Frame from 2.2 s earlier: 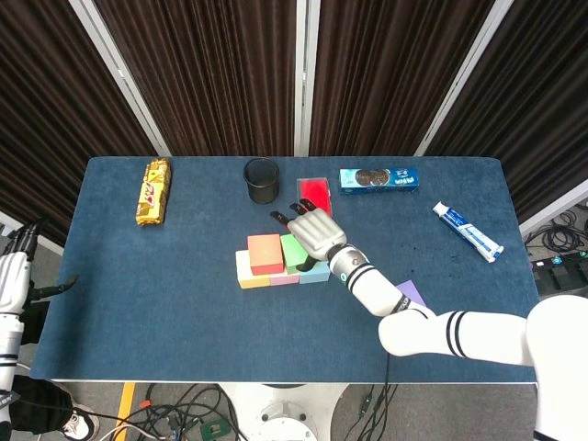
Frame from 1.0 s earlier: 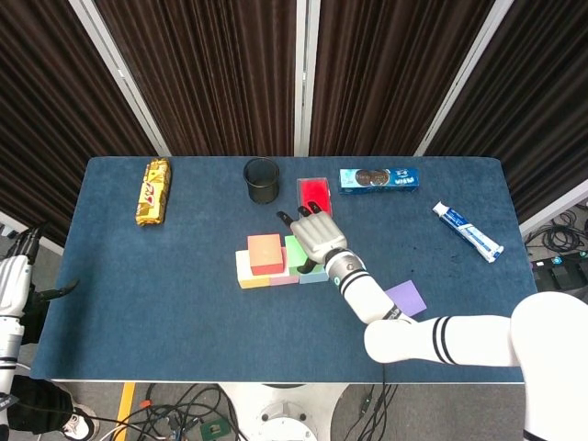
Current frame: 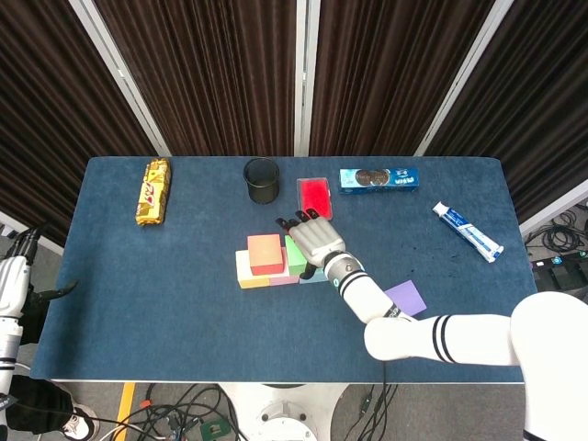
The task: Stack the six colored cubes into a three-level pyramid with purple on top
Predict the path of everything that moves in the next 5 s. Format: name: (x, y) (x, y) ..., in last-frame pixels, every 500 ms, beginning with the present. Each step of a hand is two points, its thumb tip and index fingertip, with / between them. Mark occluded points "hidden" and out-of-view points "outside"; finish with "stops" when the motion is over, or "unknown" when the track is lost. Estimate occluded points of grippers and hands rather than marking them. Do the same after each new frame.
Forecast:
right robot hand: (300, 277)/(277, 220) (295, 273)/(270, 214) (275, 272)/(250, 214) (262, 271)/(238, 214) (261, 268)/(235, 212) (263, 266)/(232, 212) (266, 269)/(235, 216) stops

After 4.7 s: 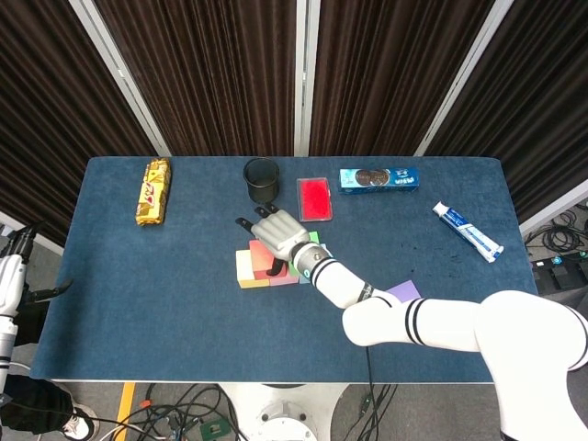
left robot hand: (73, 280)/(43, 221) (73, 280)/(44, 221) (73, 280)/(45, 220) (73, 280)/(45, 220) (73, 282)/(44, 221) (71, 282)/(40, 222) (66, 278)/(34, 220) (71, 278)/(40, 220) (80, 282)/(50, 223) (86, 284)/(57, 226) (91, 284)/(63, 226)
right robot hand: (267, 273)/(236, 220) (268, 271)/(238, 219) (269, 270)/(239, 218) (269, 270)/(239, 219) (273, 275)/(241, 225) (273, 274)/(240, 221) (330, 271)/(302, 212) (387, 292)/(358, 234) (411, 313)/(378, 260) (413, 318)/(378, 267) (405, 313)/(372, 261)

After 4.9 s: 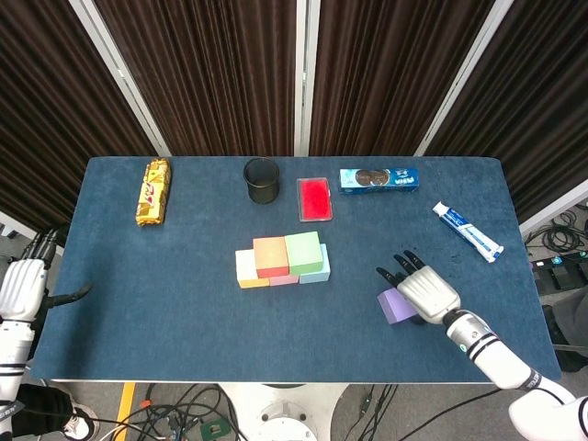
purple cube: (401, 302) (372, 269) (301, 237) (277, 243) (282, 242) stops
left robot hand: (92, 285)/(63, 227) (88, 281)/(61, 221) (84, 284)/(53, 220) (80, 286)/(49, 221) (82, 286)/(51, 223) (82, 288)/(52, 226) (80, 289)/(51, 227) (78, 290)/(48, 227) stops
right robot hand: (411, 319)/(377, 269) (384, 289)/(353, 226) (311, 254)/(284, 186) (283, 255)/(254, 198) (288, 255)/(261, 197) stops

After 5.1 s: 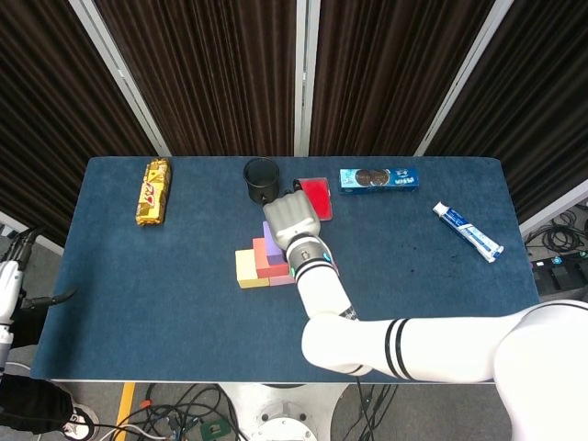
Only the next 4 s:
left robot hand: (76, 290)/(45, 227) (76, 290)/(46, 227) (77, 290)/(46, 226) (78, 291)/(46, 227) (78, 291)/(47, 227) (78, 290)/(48, 226) (78, 290)/(49, 226) (71, 287)/(39, 224) (66, 288)/(32, 225)
right robot hand: (286, 257)/(263, 196) (288, 260)/(265, 199) (287, 259)/(264, 198) (286, 259)/(263, 199) (286, 260)/(263, 200) (286, 262)/(263, 202) (286, 267)/(261, 206) (309, 259)/(279, 193) (388, 265)/(369, 195)

